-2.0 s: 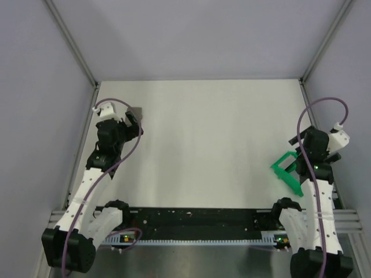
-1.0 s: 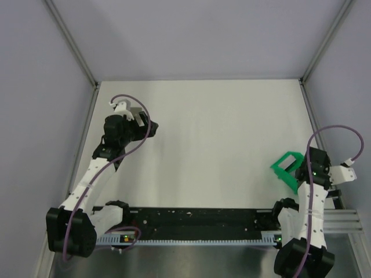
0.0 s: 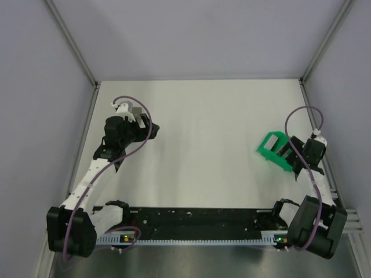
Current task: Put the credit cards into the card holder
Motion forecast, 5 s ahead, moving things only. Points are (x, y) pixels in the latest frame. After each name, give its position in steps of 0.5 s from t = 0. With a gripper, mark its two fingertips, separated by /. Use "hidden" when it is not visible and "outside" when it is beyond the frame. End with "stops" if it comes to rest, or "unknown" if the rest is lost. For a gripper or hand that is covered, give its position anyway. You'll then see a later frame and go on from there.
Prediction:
green plastic bin: (279, 151) (262, 139) (254, 136) stops
grey card holder: (133, 116) (133, 116) (133, 116) (133, 116) (137, 116) (157, 133) (182, 152) (185, 152) (188, 152) (186, 153) (184, 155)
stack of white cards: (271, 142) (249, 136) (241, 136) (241, 136) (241, 136) (241, 136) (241, 136) hidden hidden hidden (241, 136)
robot's left gripper: (141, 129)/(158, 127) (144, 131)/(160, 129) (136, 129)/(154, 126) (120, 98)/(137, 92) (127, 116)/(141, 111) (148, 130)/(158, 127) (173, 154)/(183, 152) (174, 161)/(186, 159) (167, 162)/(183, 159) (168, 159)/(183, 156) (171, 156)/(183, 153)
robot's right gripper: (281, 151)/(297, 163) (262, 136)/(277, 142) (263, 128)/(280, 135) (263, 125)/(279, 132) (258, 129)/(273, 136) (255, 132)/(268, 139) (229, 146)/(244, 148) (209, 154)/(222, 154) (194, 140)/(204, 140) (192, 150)/(197, 149) (190, 168)/(193, 167)

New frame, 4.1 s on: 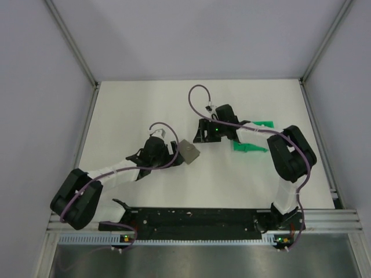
grey card holder: (188, 152) (186, 154) (184, 155) (184, 155) (184, 155) (188, 163) (191, 170) stops
robot's left gripper: (168, 162)/(183, 159) (169, 158)/(183, 155) (172, 156)/(184, 153) (174, 157)/(184, 155) (174, 157)/(183, 156) (181, 160)/(185, 160) (182, 160)/(191, 162) (178, 162)/(189, 163) (180, 165)/(189, 166) (183, 166)/(191, 167) (185, 166)/(193, 167)
robot's right gripper: (194, 142)/(203, 141) (192, 152)/(196, 152) (189, 170)/(192, 169) (191, 161)/(197, 160) (185, 152)/(191, 151) (193, 164)/(197, 163) (198, 174)/(206, 173) (198, 170)/(210, 166) (192, 171)/(196, 170) (194, 171)/(198, 170) (197, 171)/(200, 170)

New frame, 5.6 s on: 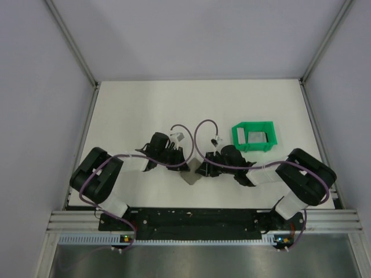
robot's left gripper: (188, 170)/(190, 170) (189, 170)/(190, 170) (189, 171)/(191, 171) (189, 171)/(190, 171) (190, 170)/(191, 170) (189, 170)/(190, 170) (187, 169)/(188, 169) (178, 165)/(185, 164) (172, 162)/(179, 161) (175, 166)/(176, 166) (179, 170)/(179, 170)
robot's right gripper: (196, 171)/(199, 170) (195, 174)/(198, 173) (194, 177)/(196, 176) (195, 177)/(195, 177) (194, 185)/(194, 185) (198, 189)/(201, 187) (202, 184)/(205, 182) (211, 174)/(215, 173) (191, 166)/(194, 165) (194, 174)/(196, 173) (199, 178)/(202, 178)

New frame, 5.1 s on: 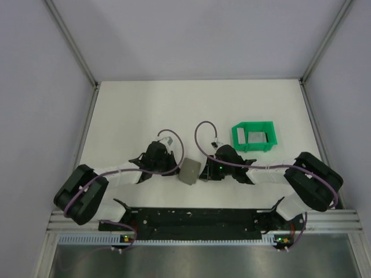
robot's left gripper: (181, 171)/(181, 171) (180, 172)/(181, 172) (180, 169)/(180, 169) (183, 171)/(183, 171) (183, 171)/(183, 171) (181, 171)/(181, 171) (175, 170)/(175, 170) (172, 170)/(176, 169) (185, 147)/(197, 147) (194, 143)/(206, 143) (196, 146)/(207, 145)
robot's right gripper: (200, 177)/(203, 177) (202, 174)/(206, 174) (200, 173)/(204, 173) (197, 171)/(200, 171) (189, 169)/(192, 169) (182, 167)/(185, 167) (179, 167)/(181, 167) (190, 157)/(197, 156) (230, 133)/(244, 135) (233, 139)/(247, 140) (231, 145)/(243, 145)

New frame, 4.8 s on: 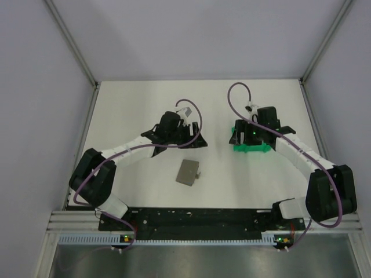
green plastic bin: (254, 137) (251, 144) (250, 144) (249, 145) (248, 146) (243, 150) stops
stack of white cards: (241, 137) (241, 149) (240, 149) (238, 150) (237, 151) (231, 154) (230, 155) (234, 154) (234, 152) (231, 151) (230, 151)
robot's left gripper: (195, 145)/(206, 144) (196, 146)/(207, 146) (198, 148)/(209, 147) (200, 149)/(210, 148) (203, 149)/(213, 149) (206, 151)/(215, 150) (209, 156)/(218, 155) (211, 155)/(220, 154) (214, 156)/(223, 154) (219, 151)/(227, 149) (219, 154)/(227, 152)
robot's right gripper: (230, 142)/(243, 142) (233, 153)/(246, 153) (260, 135)/(278, 141) (263, 132)/(278, 135) (253, 132)/(262, 134) (249, 138)/(260, 140) (242, 136)/(252, 137) (240, 146)/(253, 147) (238, 147)/(253, 148) (236, 146)/(245, 147) (232, 145)/(239, 146)

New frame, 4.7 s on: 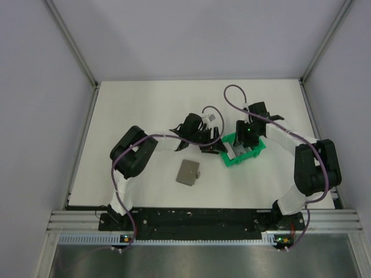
robot's right gripper: (234, 145)/(242, 146) (229, 145)/(236, 146) (227, 145)/(234, 147) (229, 144)/(240, 146) (226, 147)/(237, 149) (225, 147)/(233, 149) (226, 145)/(234, 147) (225, 146)/(232, 148) (227, 147)/(231, 148) (229, 147)/(230, 147) (230, 147)/(230, 147)

